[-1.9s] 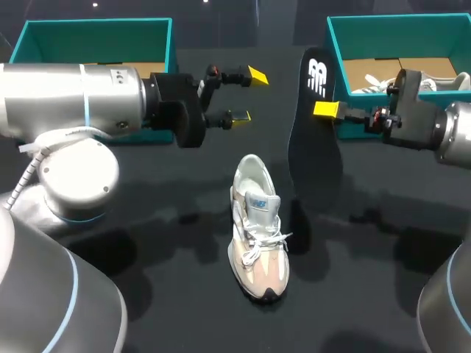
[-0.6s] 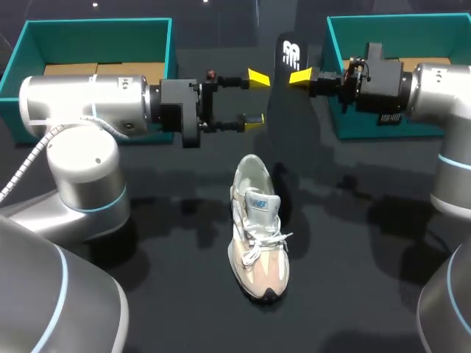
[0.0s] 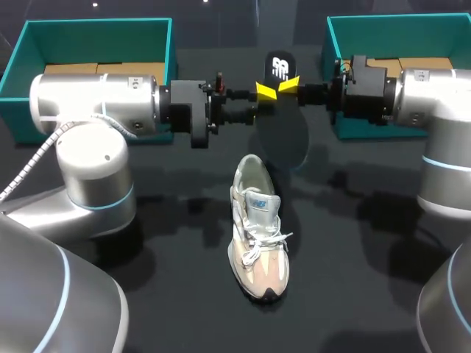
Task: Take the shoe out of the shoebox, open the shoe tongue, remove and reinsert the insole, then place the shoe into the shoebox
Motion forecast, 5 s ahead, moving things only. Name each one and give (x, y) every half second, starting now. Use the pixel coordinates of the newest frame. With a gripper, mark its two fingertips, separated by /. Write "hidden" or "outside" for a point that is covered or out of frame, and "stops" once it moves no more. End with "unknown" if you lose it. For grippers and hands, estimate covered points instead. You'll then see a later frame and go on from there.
black and blue insole: (283, 115) (279, 111) (276, 114) (271, 112) (253, 113) (247, 106) (248, 96) (249, 89) (248, 96) (250, 110) (253, 115)
robot's left gripper: (275, 98)/(272, 113) (275, 102)/(273, 110) (275, 105)/(274, 109) (268, 105)/(267, 107) (248, 112)/(248, 115) (246, 111)/(246, 114) (249, 105)/(249, 108) (249, 104)/(250, 105) (249, 100)/(249, 100) (249, 105)/(249, 104) (249, 106)/(249, 104)
robot's right gripper: (279, 90)/(279, 91) (275, 88)/(275, 89) (273, 89)/(273, 91) (285, 84)/(284, 100) (313, 83)/(309, 113) (314, 83)/(310, 114) (314, 83)/(310, 114) (314, 83)/(310, 114) (314, 83)/(310, 114) (314, 83)/(310, 114) (312, 80)/(314, 108)

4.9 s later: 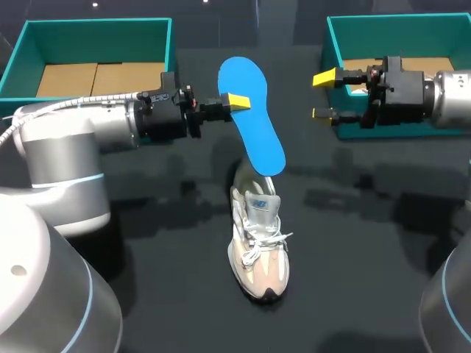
robot's right gripper: (312, 84)/(312, 112) (302, 63)/(318, 90) (271, 51)/(303, 72) (232, 59)/(278, 68) (210, 73)/(263, 70) (203, 83)/(255, 73) (214, 79)/(268, 77) (252, 82)/(303, 89) (277, 91)/(320, 108) (282, 102)/(312, 127) (285, 107)/(300, 138)

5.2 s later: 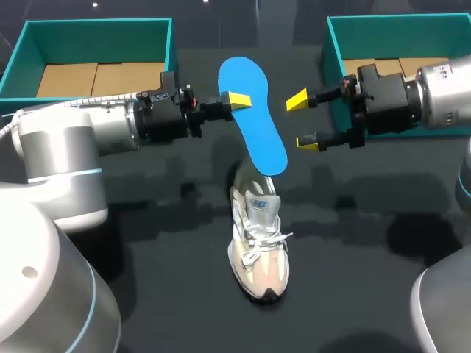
black and blue insole: (253, 115) (241, 89) (236, 75) (236, 69) (236, 63) (233, 82) (230, 101) (238, 107) (250, 111) (255, 112) (258, 114)
robot's left gripper: (250, 104)/(250, 102) (239, 89)/(239, 89) (237, 74)/(237, 75) (239, 76)/(240, 78) (237, 81)/(237, 84) (228, 98)/(228, 101) (228, 101)/(228, 104) (239, 107)/(238, 109) (249, 106)/(249, 109) (254, 107)/(254, 109) (257, 109)/(257, 111)
robot's right gripper: (286, 109)/(295, 141) (289, 108)/(290, 141) (290, 107)/(290, 140) (290, 106)/(290, 140) (290, 106)/(290, 140) (289, 106)/(290, 140) (290, 106)/(290, 140) (279, 107)/(280, 141) (260, 113)/(263, 141) (254, 119)/(256, 136) (251, 122)/(252, 131)

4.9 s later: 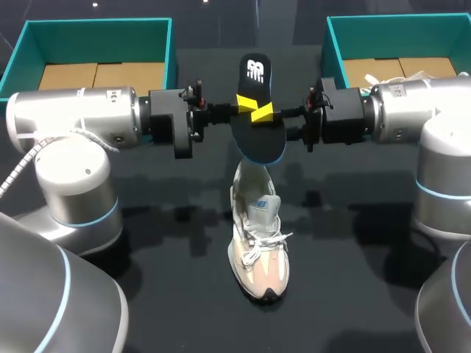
black and blue insole: (257, 113) (261, 116) (269, 113) (272, 99) (268, 99) (261, 113) (257, 114) (252, 112) (248, 115) (249, 117) (253, 116)
robot's left gripper: (257, 109)/(256, 111) (253, 106)/(251, 117) (223, 93)/(213, 134) (213, 92)/(203, 137) (199, 104)/(192, 149) (205, 132)/(200, 171) (213, 138)/(206, 175) (223, 159)/(218, 193) (226, 168)/(221, 201) (229, 173)/(225, 206) (230, 173)/(227, 205)
robot's right gripper: (251, 120)/(252, 133) (254, 125)/(254, 127) (262, 123)/(262, 125) (265, 110)/(265, 112) (261, 110)/(261, 112) (255, 128)/(255, 129) (250, 132)/(250, 133) (244, 129)/(244, 130) (240, 130)/(240, 131) (241, 134)/(241, 134) (244, 134)/(244, 134)

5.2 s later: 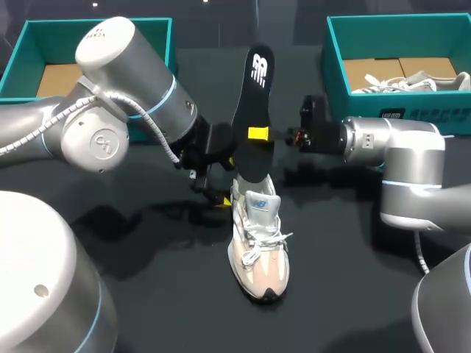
black and blue insole: (255, 116) (253, 118) (252, 120) (250, 124) (249, 127) (251, 132) (253, 144) (255, 156) (255, 166) stops
robot's right gripper: (247, 134)/(247, 134) (247, 134)/(246, 134) (246, 140)/(245, 139) (243, 144)/(243, 144) (243, 147)/(243, 147) (246, 153)/(246, 153) (248, 164)/(248, 164) (249, 179)/(249, 179) (250, 192)/(250, 192) (247, 192)/(247, 191) (245, 188)/(245, 186)

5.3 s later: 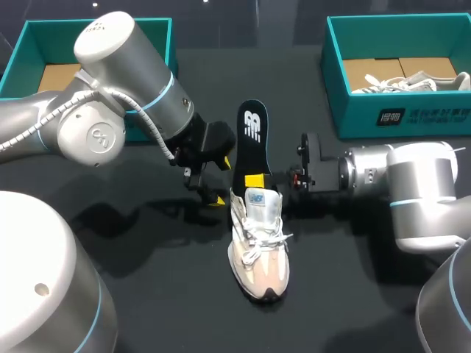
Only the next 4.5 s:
black and blue insole: (253, 165) (256, 171) (257, 180) (256, 189) (255, 194) (257, 208) (257, 210) (257, 214) (259, 225) (259, 226)
robot's right gripper: (244, 183)/(244, 181) (243, 168)/(243, 167) (248, 187)/(248, 187) (243, 191)/(243, 190) (243, 170)/(243, 168) (247, 185)/(247, 185) (244, 188)/(242, 186) (245, 173)/(245, 173) (243, 189)/(243, 189) (242, 173)/(242, 171)

